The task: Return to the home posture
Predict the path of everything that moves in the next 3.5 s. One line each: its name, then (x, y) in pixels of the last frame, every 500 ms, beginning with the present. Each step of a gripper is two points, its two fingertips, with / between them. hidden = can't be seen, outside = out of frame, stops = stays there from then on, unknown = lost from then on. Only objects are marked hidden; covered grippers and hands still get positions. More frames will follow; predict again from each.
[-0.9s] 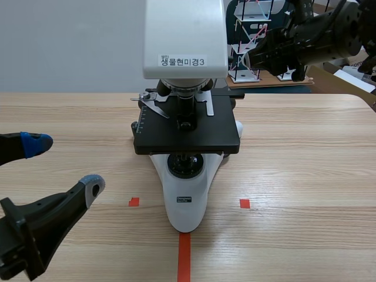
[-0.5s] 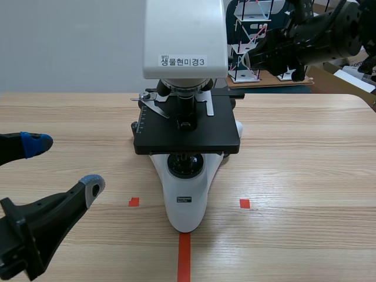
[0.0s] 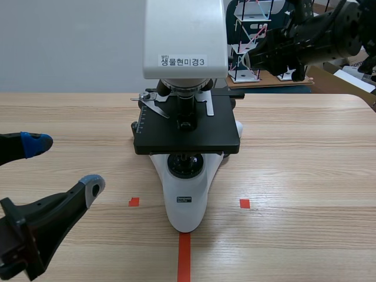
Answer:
right gripper: (254, 56)/(244, 60) (279, 62)/(266, 66) (300, 98)/(264, 122) (320, 119)/(267, 164) (324, 122)/(269, 170) stops

